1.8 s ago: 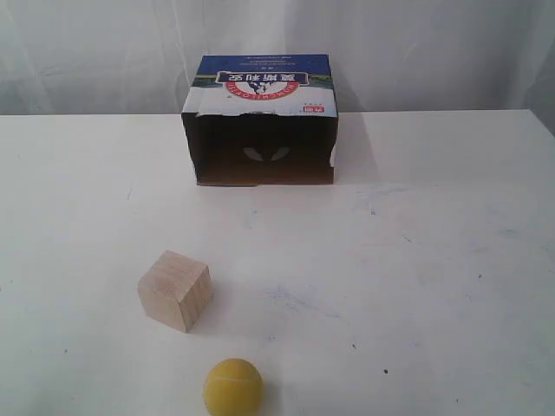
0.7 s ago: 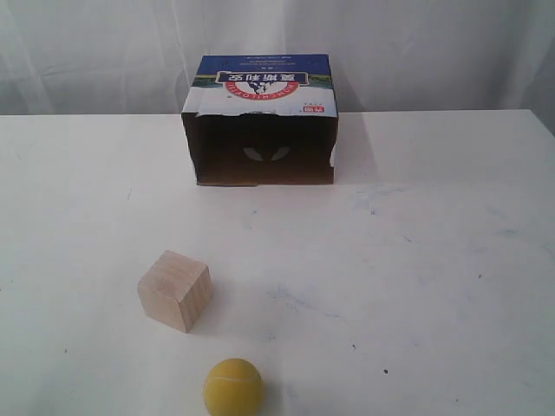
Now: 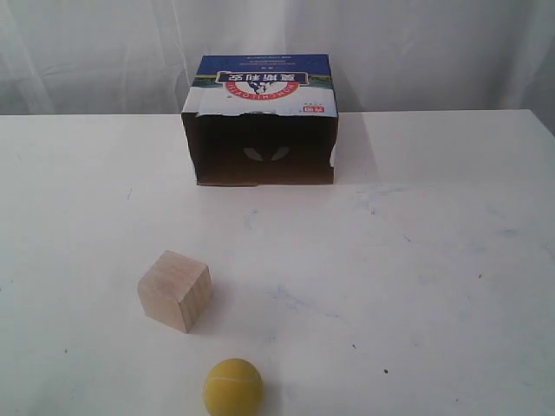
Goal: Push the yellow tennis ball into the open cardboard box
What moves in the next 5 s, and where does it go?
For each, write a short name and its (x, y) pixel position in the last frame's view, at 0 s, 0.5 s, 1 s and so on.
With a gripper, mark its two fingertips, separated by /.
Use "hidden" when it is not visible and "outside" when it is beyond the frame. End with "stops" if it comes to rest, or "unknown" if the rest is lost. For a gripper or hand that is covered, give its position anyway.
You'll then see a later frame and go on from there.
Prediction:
yellow tennis ball: (233, 388) (233, 388) (233, 388) (233, 388) (233, 388) (233, 388) (234, 377) (234, 366) (248, 345) (258, 320) (266, 300)
robot's right gripper: outside outside outside (461, 278)/(461, 278) (259, 367)/(259, 367) (236, 382)/(236, 382) (217, 390)/(217, 390) (220, 342)/(220, 342) (247, 293)/(247, 293) (242, 314)/(242, 314) (255, 271)/(255, 271)

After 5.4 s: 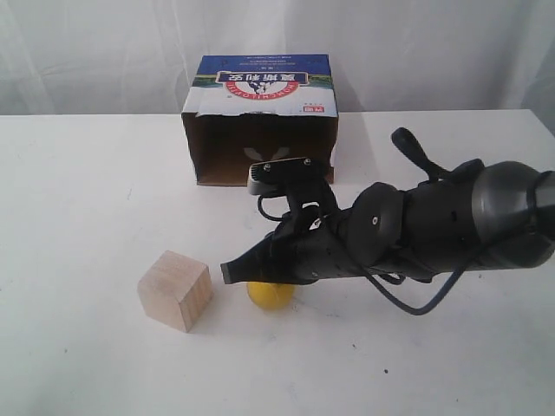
yellow tennis ball: (271, 287) (269, 283) (271, 242) (274, 200) (279, 133) (278, 113) stops
robot's right gripper: (263, 259)/(263, 259) (253, 261)/(253, 261) (254, 340)/(254, 340) (262, 211)/(262, 211) (288, 204)/(289, 204) (525, 237)/(525, 237) outside outside outside outside outside

